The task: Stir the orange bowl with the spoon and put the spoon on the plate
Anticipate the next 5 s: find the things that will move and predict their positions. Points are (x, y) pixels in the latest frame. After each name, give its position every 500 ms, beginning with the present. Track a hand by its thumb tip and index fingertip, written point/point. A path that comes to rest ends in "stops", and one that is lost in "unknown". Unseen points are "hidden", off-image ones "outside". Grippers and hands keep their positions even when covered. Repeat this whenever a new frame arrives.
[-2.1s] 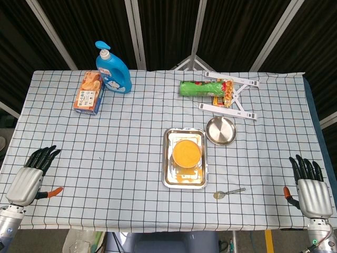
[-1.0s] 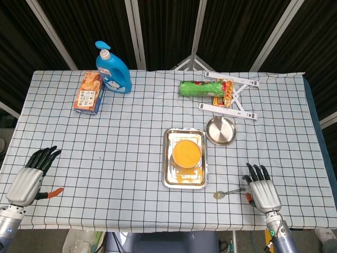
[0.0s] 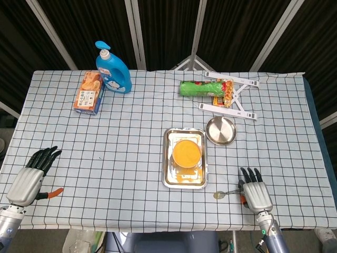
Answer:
metal spoon: (229, 193) (229, 196) (228, 197) (227, 188) (222, 167) (208, 153) (201, 151) (199, 150) stops
right robot hand: (242, 196)/(240, 187) (242, 196)/(241, 191) (242, 196)/(241, 191) (240, 188)/(240, 183) (235, 168)/(235, 163) (221, 154)/(222, 150) (213, 152)/(213, 148) (210, 151)/(211, 147) (210, 152)/(210, 147) (210, 153)/(210, 147) (211, 158)/(210, 147)

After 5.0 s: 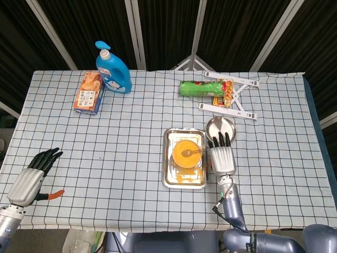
right robot hand: (211, 158)/(210, 147) (210, 163)/(209, 150) (211, 163)/(210, 148) (209, 158)/(207, 144) (207, 158)/(205, 146) (207, 157)/(205, 147) (206, 157)/(204, 148) stops

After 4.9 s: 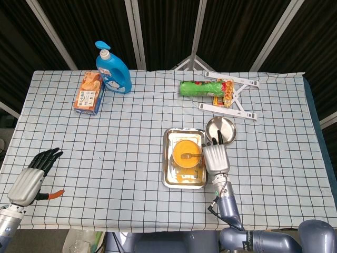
metal spoon: (197, 155) (197, 155) (197, 153) (200, 149) (193, 151) (192, 151) (196, 149) (196, 149) (195, 153) (198, 153) (200, 152)
right robot hand: (206, 157)/(204, 151) (206, 157)/(204, 151) (205, 155)/(203, 149) (203, 152)/(201, 147) (194, 154)/(190, 150) (193, 154)/(188, 150) (196, 152)/(191, 149) (196, 153)/(191, 149) (194, 157)/(189, 154) (197, 157)/(192, 154) (199, 155)/(193, 152)

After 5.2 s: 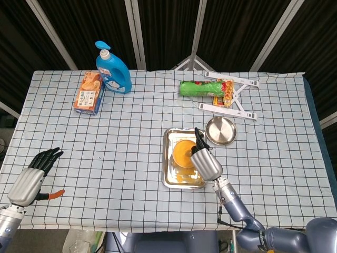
metal spoon: (200, 151) (203, 147) (200, 150) (198, 152) (202, 147) (201, 149) (198, 151) (195, 151) (192, 154) (191, 155) (197, 152)
right robot hand: (199, 155)/(193, 151) (202, 151)/(197, 148) (200, 154)/(195, 150) (197, 155)/(192, 152) (201, 151)/(195, 147) (200, 153)/(195, 150) (197, 154)/(191, 151) (194, 155)/(189, 152) (191, 157)/(185, 154) (190, 159)/(184, 156) (196, 155)/(190, 152)

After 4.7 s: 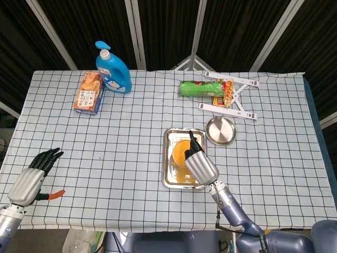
metal spoon: (193, 154) (200, 150) (195, 152) (197, 150) hidden hidden hidden (212, 132) stops
left robot hand: (64, 191)/(63, 152) (64, 191)/(63, 152) (65, 191)/(64, 152) (64, 191)/(63, 152) (64, 191)/(63, 152) (65, 191)/(64, 152) (64, 191)/(63, 152) (63, 191)/(62, 151) (63, 191)/(61, 151) (60, 189)/(57, 150) (56, 187)/(53, 149)
right robot hand: (192, 158)/(186, 155) (199, 153)/(193, 150) (194, 157)/(188, 153) (196, 154)/(190, 151) (207, 142)/(201, 138) (220, 132)/(216, 128) (221, 130)/(218, 125) (215, 131)/(212, 119) (212, 132)/(209, 114) (231, 145)/(229, 122) (260, 165)/(260, 138)

